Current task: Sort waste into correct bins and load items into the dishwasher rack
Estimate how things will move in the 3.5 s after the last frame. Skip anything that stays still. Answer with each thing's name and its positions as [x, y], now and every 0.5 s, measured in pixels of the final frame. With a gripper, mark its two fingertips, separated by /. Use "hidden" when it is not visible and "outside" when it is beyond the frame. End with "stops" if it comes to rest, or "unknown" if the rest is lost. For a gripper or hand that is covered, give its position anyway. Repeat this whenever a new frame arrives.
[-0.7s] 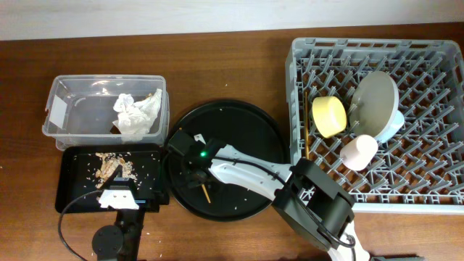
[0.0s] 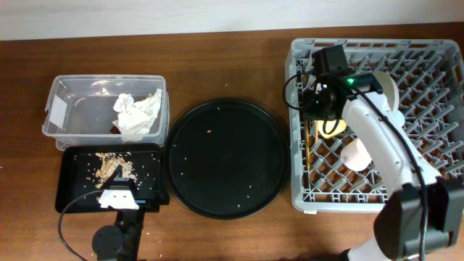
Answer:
wooden chopstick: [316, 102] [311, 101] [306, 100] stops
robot's right gripper: [315, 110]/[320, 110] [310, 133]/[334, 128] [304, 160]/[347, 137] [318, 166]/[354, 162] [315, 159]/[350, 155] stops

